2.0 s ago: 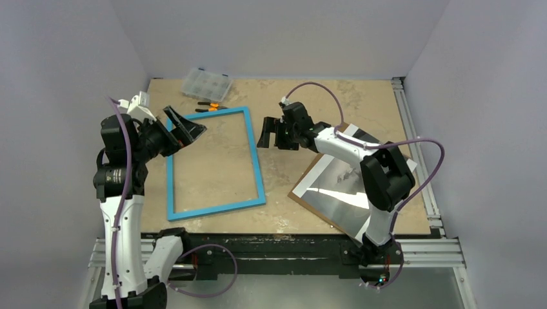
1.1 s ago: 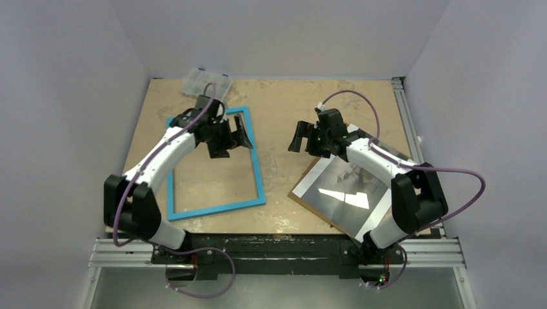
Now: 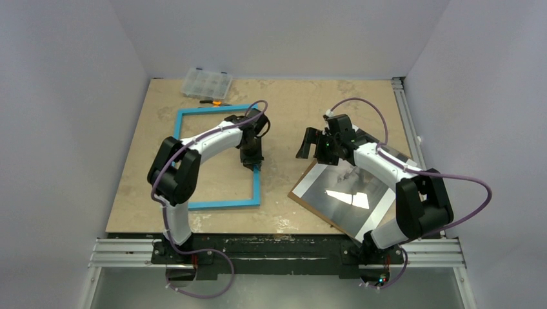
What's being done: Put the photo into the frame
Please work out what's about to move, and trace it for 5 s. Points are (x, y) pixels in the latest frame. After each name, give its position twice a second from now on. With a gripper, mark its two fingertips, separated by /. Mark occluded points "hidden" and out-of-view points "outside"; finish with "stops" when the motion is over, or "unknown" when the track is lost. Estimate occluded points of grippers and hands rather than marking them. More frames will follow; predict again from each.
blue and wood picture frame: (217, 157) (230, 165) (235, 169) (236, 169) (242, 160) (247, 157) (247, 158) (246, 159) (241, 160) (226, 160) (237, 154)
robot's left gripper: (255, 169)/(259, 169) (266, 180)/(270, 181) (266, 187)/(270, 187) (257, 184)/(273, 186) (249, 166)/(275, 171) (259, 164)/(282, 174) (267, 162)/(274, 165) (261, 153)/(268, 155) (236, 142)/(243, 143) (215, 140)/(222, 139) (212, 139)/(218, 137)
robot's right gripper: (297, 155)/(318, 161) (282, 139)/(295, 147) (278, 139)/(284, 147) (277, 136)/(278, 138) (283, 122)/(285, 125) (285, 124)/(288, 127) (284, 125)/(286, 128) (281, 118)/(291, 129) (288, 119)/(301, 126) (287, 135)/(302, 141) (281, 148)/(297, 152)

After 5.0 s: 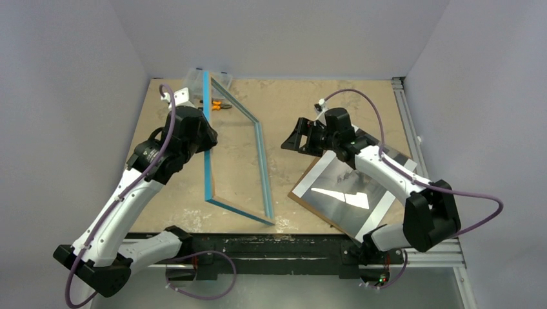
blue and wood picture frame: (237, 154) (247, 158) (246, 166) (242, 170) (249, 167) (250, 165) (251, 167) (251, 168) (246, 165) (240, 161) (239, 160)
black-and-white photo: (355, 181) (365, 180) stops
brown backing board: (350, 180) (360, 179) stops
clear glazing sheet: (355, 181) (365, 180) stops
robot's left gripper: (211, 137)/(217, 135) (208, 157)/(214, 155) (201, 175)/(206, 174) (196, 181)/(203, 179) (201, 184)/(210, 182) (204, 178)/(222, 174) (186, 159)/(209, 153) (169, 118)/(196, 109) (196, 136)/(218, 129) (201, 134)/(222, 127) (208, 134)/(229, 127)
robot's right gripper: (282, 146)/(298, 150) (279, 170)/(298, 170) (288, 170)/(296, 169) (286, 171)/(288, 171) (291, 172)/(293, 172) (293, 175)/(296, 175) (294, 175)/(296, 175) (286, 171)/(299, 172) (289, 176)/(293, 177) (281, 171)/(285, 172) (277, 162)/(290, 165)

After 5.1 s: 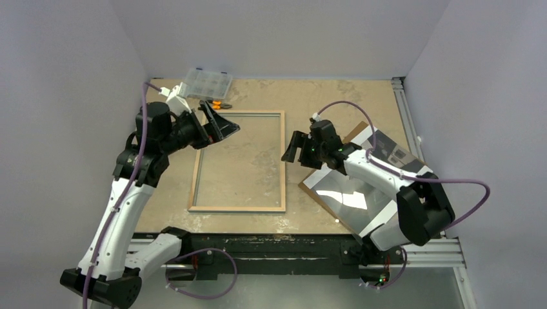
black-and-white photo: (368, 180) (368, 180) (368, 180) (368, 180) (368, 180) (368, 180) (366, 179) (349, 170) (342, 167) stops
brown backing board: (362, 178) (362, 178) (362, 178) (362, 178) (362, 178) (362, 178) (361, 178) (344, 169) (337, 166) stops
clear glazing sheet: (368, 180) (368, 180) (368, 180) (368, 180) (368, 180) (368, 180) (366, 179) (349, 170) (342, 167) stops
robot's left gripper: (219, 133)/(238, 126) (246, 145)/(261, 134) (278, 171)/(299, 165) (291, 172)/(316, 173) (295, 169)/(319, 173) (297, 172)/(320, 177) (294, 170)/(318, 176) (294, 158)/(319, 164) (287, 163)/(311, 168) (285, 167)/(305, 169) (298, 176)/(309, 178)
robot's right gripper: (284, 158)/(302, 163) (312, 159)/(331, 170) (333, 176)/(354, 190) (366, 174)/(386, 193) (383, 181)/(400, 203) (386, 187)/(401, 209) (381, 187)/(396, 208) (368, 175)/(388, 192) (354, 159)/(375, 173) (367, 166)/(384, 184) (371, 168)/(387, 187)

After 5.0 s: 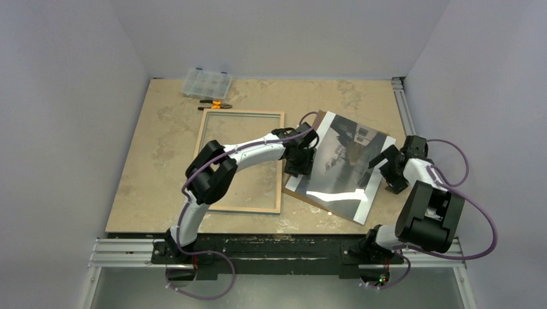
black-and-white photo: (341, 166) (339, 166) (336, 165) (332, 164) (329, 163) stops
brown backing board: (336, 166) (333, 165) (331, 165) (327, 164) (324, 163) stops
clear glazing sheet: (341, 166) (339, 166) (336, 165) (332, 164) (329, 163) stops
robot's right gripper: (371, 168)/(387, 187) (370, 159)/(384, 178) (368, 151)/(381, 168) (365, 148)/(377, 165) (363, 151)/(371, 169) (365, 150)/(373, 167) (364, 150)/(371, 168) (365, 148)/(372, 165) (364, 146)/(370, 160) (362, 147)/(367, 159) (354, 160)/(358, 172)

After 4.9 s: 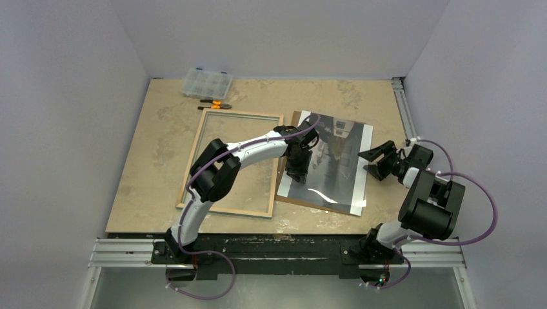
clear glazing sheet: (326, 162) (326, 162) (326, 162) (326, 162) (325, 159) (319, 154) (308, 156) (302, 163) (298, 162) stops
robot's left gripper: (300, 181)/(305, 182) (300, 181)/(305, 182) (300, 180)/(309, 182) (300, 168)/(317, 170) (276, 133)/(295, 134) (250, 130)/(272, 129) (243, 134)/(266, 132) (239, 150)/(260, 146) (236, 156)/(257, 152) (241, 171)/(256, 167) (252, 172)/(265, 168)
robot's right gripper: (359, 154)/(363, 165) (351, 162)/(355, 173) (355, 161)/(356, 165) (359, 160)/(359, 161) (360, 149)/(361, 150) (346, 126)/(346, 126) (328, 151)/(328, 151) (320, 183)/(328, 192) (327, 172)/(345, 181) (321, 165)/(336, 175) (318, 162)/(331, 172)

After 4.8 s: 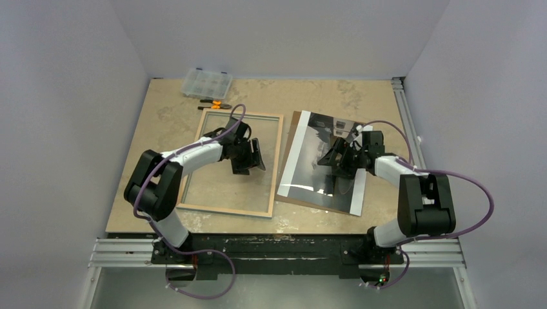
clear glazing sheet: (296, 160) (292, 160) (285, 160) (285, 160) (286, 160) (286, 160) (286, 160) (288, 159) (301, 155) (318, 151) (326, 150)
robot's left gripper: (250, 172)/(264, 168) (248, 171)/(262, 166) (225, 172)/(245, 167) (217, 166)/(234, 163) (237, 170)/(242, 169) (239, 178)/(242, 177) (239, 177)/(241, 177) (238, 177)/(241, 176) (238, 167)/(251, 163) (259, 175)/(271, 173) (277, 175)/(284, 175)
robot's right gripper: (319, 163)/(332, 172) (316, 163)/(328, 172) (297, 170)/(308, 178) (297, 164)/(310, 172) (314, 166)/(328, 176) (312, 164)/(324, 173) (308, 169)/(314, 175) (310, 171)/(310, 172) (316, 144)/(317, 145) (345, 120)/(346, 120) (354, 124)/(355, 124)

